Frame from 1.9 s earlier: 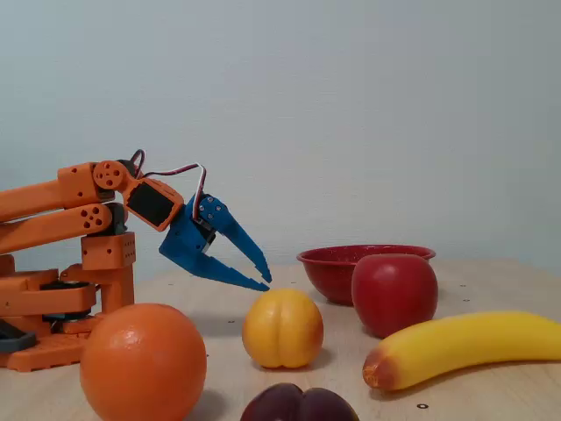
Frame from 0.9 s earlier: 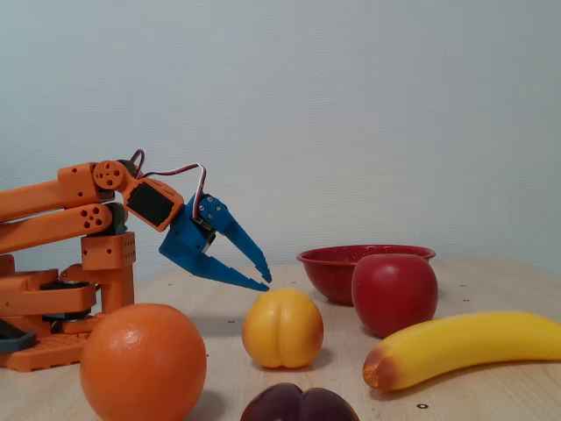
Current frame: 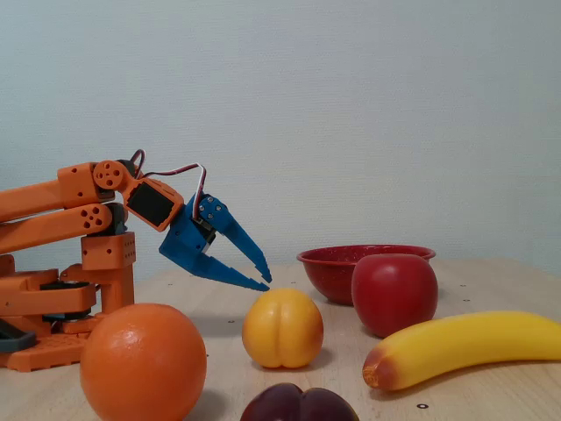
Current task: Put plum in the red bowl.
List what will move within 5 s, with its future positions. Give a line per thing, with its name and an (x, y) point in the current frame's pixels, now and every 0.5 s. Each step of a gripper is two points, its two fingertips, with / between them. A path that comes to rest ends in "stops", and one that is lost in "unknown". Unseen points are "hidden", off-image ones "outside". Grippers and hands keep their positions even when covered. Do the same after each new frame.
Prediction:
gripper: (257, 326)/(257, 326) (257, 326)/(257, 326) (253, 330)/(253, 330) (258, 289)/(258, 289) (258, 260)/(258, 260) (268, 235)/(268, 235) (259, 251)/(259, 251) (258, 275)/(258, 275) (191, 336)/(191, 336) (161, 331)/(302, 315) (165, 356)/(320, 340)

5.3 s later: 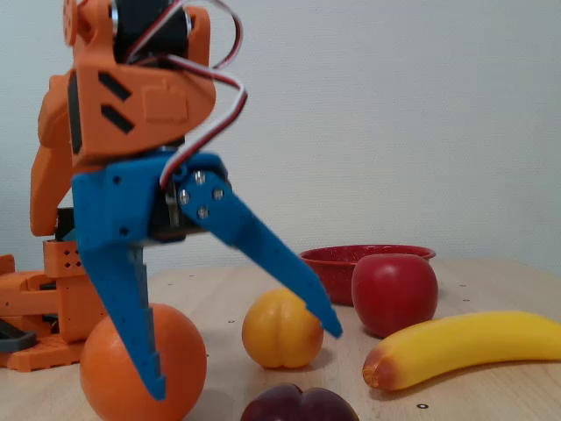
gripper: (164, 382)/(326, 365) (175, 407)/(343, 385) outside/(352, 418) outside outside outside outside outside outside outside outside

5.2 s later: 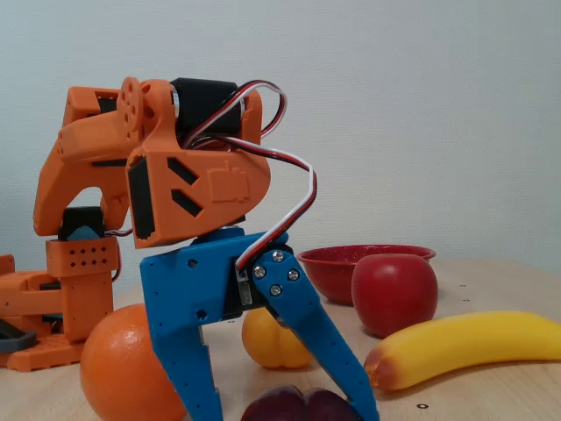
dark purple plum: (302, 419) (283, 414) (323, 270) (347, 170) (348, 136) (332, 141) (333, 192) (348, 238) (355, 264) (356, 272) (362, 272)
gripper: outside outside (262, 257)/(361, 231) (334, 186)/(400, 164) (343, 142)/(379, 118) (314, 163)/(343, 143) (315, 210)/(344, 196) (328, 260)/(356, 248) (334, 283)/(358, 272) (340, 274)/(375, 256) (359, 229)/(370, 220)

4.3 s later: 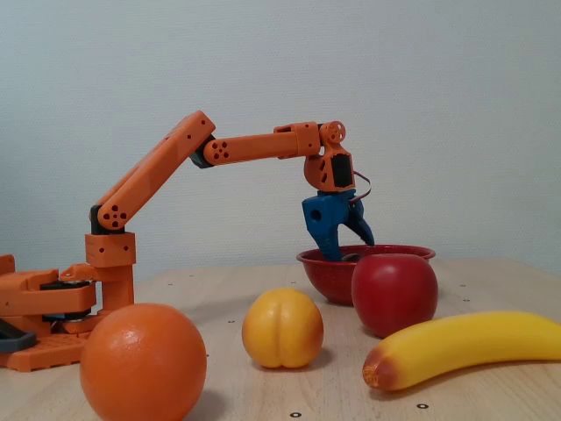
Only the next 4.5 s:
dark purple plum: (354, 273) (360, 272) (365, 271) (366, 271) (365, 272) (363, 272) stops
gripper: (338, 276)/(372, 259) (353, 236)/(376, 218) (356, 225)/(356, 225) (344, 200)/(344, 200) (292, 217)/(292, 217) (246, 258)/(246, 258) (229, 306)/(229, 306) (245, 331)/(245, 331) (251, 333)/(251, 333) (251, 333)/(251, 333)

